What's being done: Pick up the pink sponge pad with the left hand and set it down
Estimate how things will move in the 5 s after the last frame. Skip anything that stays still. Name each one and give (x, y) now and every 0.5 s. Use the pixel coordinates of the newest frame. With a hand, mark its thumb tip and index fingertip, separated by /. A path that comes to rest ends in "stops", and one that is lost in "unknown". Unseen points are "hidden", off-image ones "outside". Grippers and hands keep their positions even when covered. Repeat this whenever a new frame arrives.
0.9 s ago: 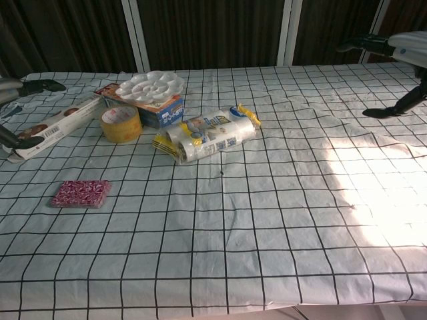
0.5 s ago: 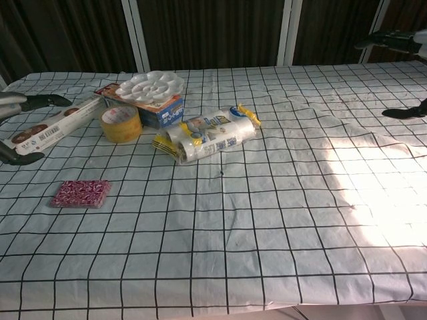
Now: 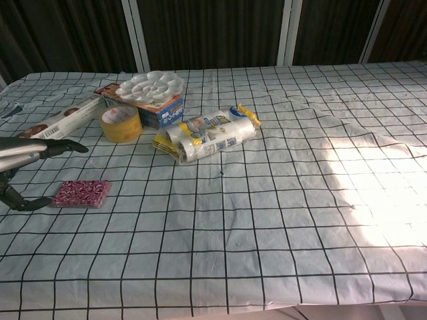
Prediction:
pink patterned sponge pad: (81, 193) (81, 193) (80, 192) (60, 174) (30, 182) (19, 188) stops
pink patterned sponge pad: (82, 193) (82, 193) (82, 193) (82, 193) (82, 193) (82, 193) (82, 193) (82, 193) (82, 193) (79, 189) (26, 187)
left robot hand: (52, 200)/(89, 151) (60, 207)/(90, 172) (64, 207)/(88, 180) (44, 189)/(68, 163) (13, 196)/(38, 168) (9, 198)/(37, 163) (48, 199)/(78, 163) (70, 206)/(99, 175) (69, 209)/(95, 182) (68, 204)/(93, 177) (15, 205)/(45, 174)

